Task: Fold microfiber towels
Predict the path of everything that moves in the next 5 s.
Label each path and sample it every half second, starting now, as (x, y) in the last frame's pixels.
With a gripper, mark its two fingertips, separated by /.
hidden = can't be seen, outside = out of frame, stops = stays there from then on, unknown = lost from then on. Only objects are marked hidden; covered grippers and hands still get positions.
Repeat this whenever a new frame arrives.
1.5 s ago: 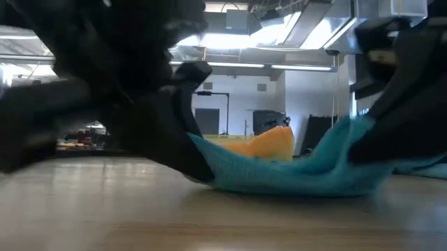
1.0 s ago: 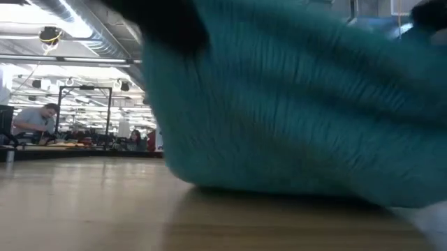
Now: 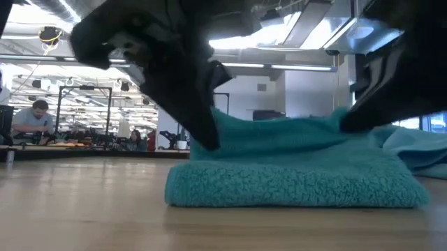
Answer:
teal terry towel: (293, 166) (282, 169) (270, 171) (261, 174) (261, 174) (261, 174) (261, 174) (261, 174) (261, 174) (257, 173) (264, 172)
robot's left gripper: (209, 150)/(209, 150) (200, 153)/(200, 153) (206, 159)/(202, 160) (216, 99)/(214, 98) (211, 49)/(204, 42) (204, 34)/(195, 23) (202, 57)/(190, 51) (190, 116)/(166, 124) (215, 160)/(199, 189) (199, 164)/(186, 196) (194, 183)/(192, 188)
robot's right gripper: (348, 128)/(348, 128) (314, 150)/(314, 150) (300, 152)/(300, 151) (314, 140)/(316, 138) (330, 98)/(327, 98) (309, 76)/(308, 76) (310, 74)/(308, 76) (311, 74)/(308, 76) stops

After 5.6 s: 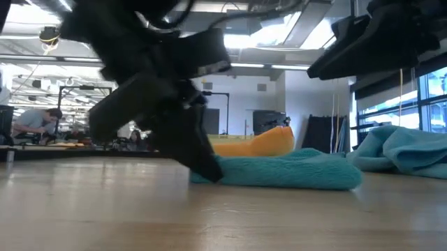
teal terry towel: (276, 170) (293, 164) (302, 147) (300, 149) (299, 150) (299, 150) (299, 150) (299, 150) (299, 150) (296, 149) (283, 132)
robot's left gripper: (216, 182)/(216, 182) (238, 166)/(238, 166) (240, 121)/(240, 121) (234, 125)/(234, 125) (236, 125)/(236, 125) (236, 125)/(236, 125) (237, 125)/(237, 125) (237, 125)/(237, 125) (237, 125)/(237, 125) (238, 127)/(238, 127) (233, 73)/(233, 73)
robot's right gripper: (322, 75)/(311, 74) (340, 71)/(316, 76) (325, 54)/(299, 66) (387, 89)/(346, 99) (387, 65)/(342, 75) (356, 101)/(309, 97) (382, 121)/(328, 104) (376, 173)/(343, 144) (374, 177)/(346, 150) (367, 176)/(365, 174) (319, 78)/(318, 77)

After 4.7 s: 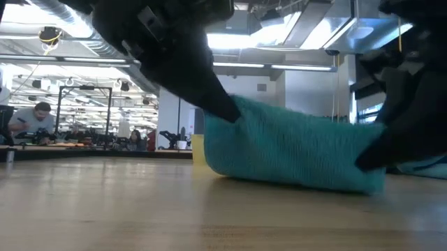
teal terry towel: (295, 148) (276, 122) (257, 96) (244, 91) (241, 113) (241, 126) (241, 135) (241, 142) stops
robot's left gripper: (238, 121)/(238, 121) (228, 38)/(228, 38) (221, 68)/(221, 68) (222, 69)/(222, 69) (219, 89)/(219, 89) (222, 103)/(222, 103) (219, 125)/(219, 125) (211, 134)/(211, 135) (222, 78)/(223, 76) (248, 11)/(248, 5) outside
robot's right gripper: (361, 165)/(360, 164) (286, 59)/(286, 58) (270, 58)/(270, 58) (265, 72)/(265, 72) (262, 97)/(262, 97) (262, 112)/(262, 112) (263, 127)/(263, 127) (269, 131)/(267, 132) (278, 76)/(276, 79) (321, 78)/(314, 86) (352, 113)/(348, 117)

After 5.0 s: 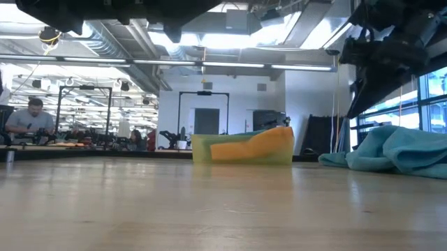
light blue microfiber towel: (405, 150) (405, 150) (405, 150) (405, 150) (405, 150) (405, 151) (403, 151) (400, 152) (305, 89) (250, 54) (235, 51)
teal waffle-weave towel: (426, 162) (426, 162) (426, 162) (426, 162) (426, 162) (426, 162) (425, 163) (424, 164) (381, 167) (363, 168) (363, 168)
robot's left gripper: outside (222, 2)/outside (222, 0)/outside outside (221, 1)/outside (221, 10)/(220, 1) (220, 18)/(219, 8) (218, 12)/(216, 2) outside (206, 7)/outside outside
robot's right gripper: (352, 113)/(348, 117) (343, 101)/(340, 106) (367, 123)/(362, 125) (394, 127)/(391, 128) (408, 134)/(402, 133) (405, 139)/(398, 138) (414, 162)/(404, 156) (400, 163)/(399, 162) (294, 38)/(294, 38) outside outside

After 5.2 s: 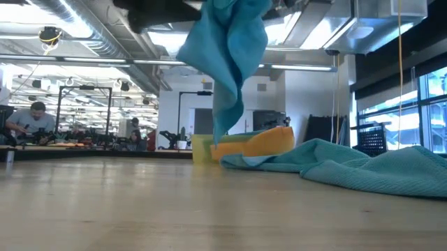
light blue microfiber towel: (228, 47) (228, 48) (229, 49) (235, 54) (258, 75) (279, 153) (278, 153) (278, 153) (277, 152) (275, 152) (273, 152)
robot's left gripper: (204, 13)/outside (186, 24)/(194, 15) outside (199, 55)/(207, 51) (190, 39)/(191, 39) (177, 13)/(177, 13) (217, 67)/(217, 67) (268, 134)/(273, 136) (240, 142)/(243, 149) (253, 136)/(254, 144) (260, 161)/(261, 166)
robot's right gripper: outside outside outside outside (259, 11)/(259, 11) (281, 25)/(282, 36) (292, 27)/(290, 37) (306, 48)/(303, 55) (309, 46)/(305, 53) (305, 43)/(302, 51) (305, 43)/(302, 51)

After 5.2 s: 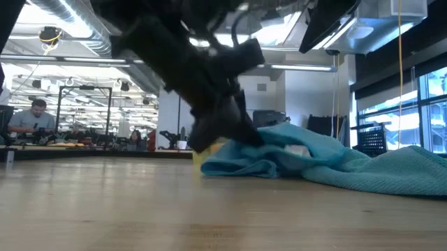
light blue microfiber towel: (273, 151) (239, 124) (221, 120) (207, 121) (186, 111) (182, 110) (179, 109) (178, 108) (179, 106) (184, 108) (186, 107)
robot's left gripper: (263, 146)/(263, 147) (224, 40)/(224, 40) (167, 54)/(167, 54) (163, 53)/(163, 53) (127, 27)/(127, 27) (116, 21)/(116, 21) (120, 18)/(120, 18) outside (164, 10)/(164, 10) (169, 17)/(169, 17) (176, 16)/(176, 16)
robot's right gripper: (305, 43)/(302, 51) (301, 36)/(297, 44) (284, 54)/(278, 64) (245, 63)/(239, 71) (251, 139)/(247, 129) (237, 141)/(239, 125) (229, 141)/(226, 123) (210, 114)/(210, 107) (193, 50)/(200, 44) (190, 23)/(197, 24) (186, 55)/(195, 44)

